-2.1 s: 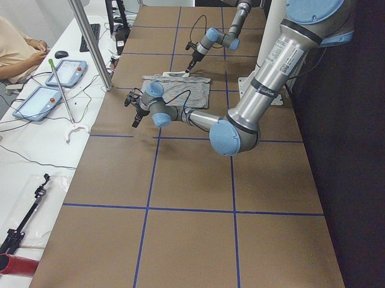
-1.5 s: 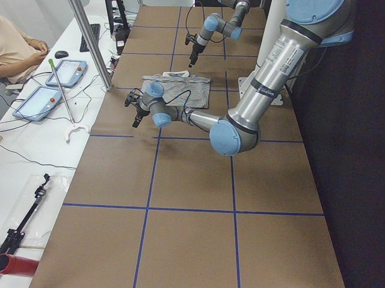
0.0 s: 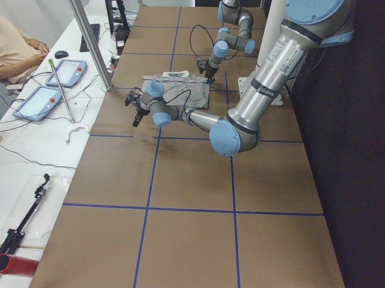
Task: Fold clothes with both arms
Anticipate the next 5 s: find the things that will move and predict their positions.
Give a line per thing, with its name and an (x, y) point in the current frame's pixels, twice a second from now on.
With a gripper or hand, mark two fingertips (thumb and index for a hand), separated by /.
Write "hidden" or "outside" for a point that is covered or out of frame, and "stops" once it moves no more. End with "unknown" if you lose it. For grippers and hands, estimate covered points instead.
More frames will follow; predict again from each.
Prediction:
robot's right gripper: (207, 82)/(205, 77) (205, 79)/(205, 78) (205, 76)/(205, 76) (208, 71)/(208, 71) (209, 72)/(207, 65) (206, 73)/(203, 63) (204, 74)/(202, 71) (203, 73)/(203, 73) (203, 70)/(203, 70) (208, 70)/(207, 69) (202, 71)/(199, 62)

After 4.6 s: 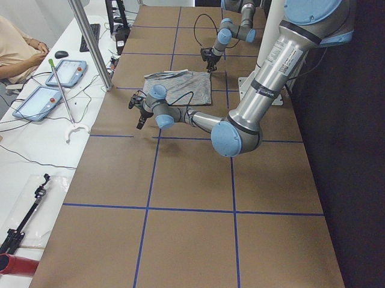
robot's left gripper: (139, 128)/(144, 116) (139, 127)/(144, 115) (139, 125)/(144, 113) (139, 125)/(144, 113) (139, 125)/(144, 114) (139, 126)/(144, 114) (139, 123)/(145, 111) (151, 112)/(155, 99) (184, 104)/(184, 91) (203, 104)/(199, 92) (206, 103)/(203, 96)
robot's right gripper: (208, 72)/(207, 68) (196, 71)/(194, 61) (178, 75)/(176, 65) (175, 77)/(174, 66) (174, 73)/(172, 63) (170, 63)/(167, 53) (168, 62)/(166, 53) (177, 60)/(177, 54) (188, 60)/(190, 57) stops

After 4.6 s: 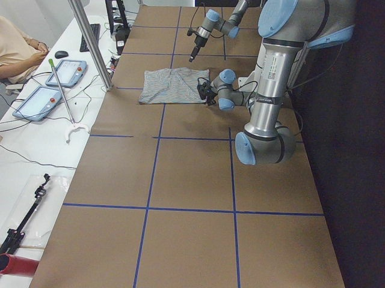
robot's left gripper: (205, 104)/(201, 94) (206, 103)/(203, 96) (208, 102)/(205, 95) (207, 99)/(206, 96) (206, 97)/(206, 97) stops
robot's right gripper: (190, 61)/(192, 59) (190, 61)/(192, 59) (190, 61)/(192, 59) (190, 61)/(192, 59) (191, 64)/(194, 62) (194, 71)/(200, 69) (199, 73)/(204, 70) (201, 75)/(206, 71) (200, 77)/(204, 73) (200, 77)/(204, 74) (201, 76)/(202, 75)

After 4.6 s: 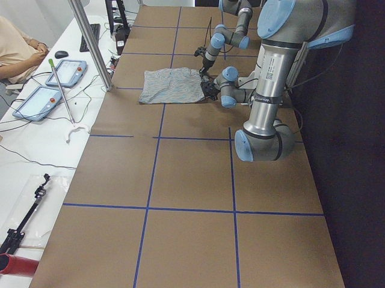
striped shirt: (176, 86) (176, 85) (181, 85) (191, 86) (189, 88) (188, 90) stops
robot's left gripper: (207, 96)/(207, 95) (208, 95)/(208, 95) (213, 83)/(213, 82) (220, 73)/(220, 73) (207, 82)/(207, 81) (194, 88)/(193, 88) (184, 97)/(184, 97) (183, 100)/(183, 100) (181, 102)/(180, 95) (175, 102)/(176, 91) (175, 103)/(176, 91)
robot's right gripper: (201, 76)/(202, 75) (201, 75)/(202, 75) (204, 65)/(205, 65) (210, 57)/(211, 57) (200, 64)/(200, 63) (185, 72)/(185, 71) (181, 75)/(181, 75) (178, 78)/(179, 78) (175, 78)/(177, 76) (177, 80)/(181, 72) (187, 86)/(187, 77)

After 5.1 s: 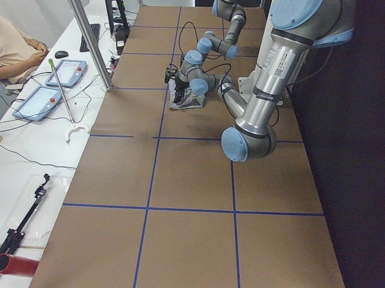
robot's left gripper: (175, 103)/(176, 91) (175, 103)/(177, 91) (175, 103)/(177, 91) (176, 103)/(177, 91) (181, 103)/(181, 91) (184, 106)/(183, 96) (181, 112)/(181, 102) (165, 115)/(166, 105) (168, 109)/(169, 98) (186, 106)/(187, 95) (191, 110)/(193, 99)
robot's right gripper: (187, 86)/(187, 77) (185, 86)/(185, 76) (174, 84)/(175, 74) (154, 77)/(156, 67) (152, 71)/(154, 62) (154, 70)/(155, 61) stops

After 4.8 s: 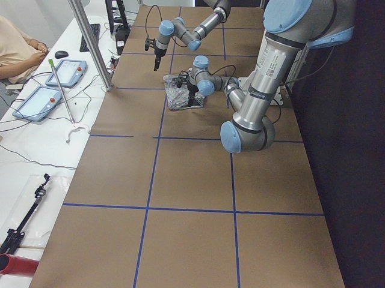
hand on the left: (43, 52)/(48, 52) (43, 52)/(48, 52) (43, 52)/(48, 52) outside outside outside outside (15, 19)/(9, 14) (11, 19)/(8, 14) (5, 18)/(6, 13) (12, 23)/(15, 21)
robot's left gripper: (190, 107)/(191, 97) (194, 112)/(196, 101) (195, 116)/(198, 106) (195, 109)/(199, 99) (186, 108)/(190, 98) (168, 124)/(178, 114) (144, 172)/(160, 160) (147, 218)/(160, 199) (159, 222)/(168, 200) (156, 213)/(164, 191) (159, 214)/(167, 192)
robot's right gripper: (155, 70)/(156, 61) (155, 70)/(157, 61) (156, 69)/(157, 61) (158, 68)/(159, 59) (169, 59)/(169, 52) (174, 34)/(172, 27) (181, 15)/(178, 9) (190, 11)/(189, 5) (196, 8)/(197, 3) stops

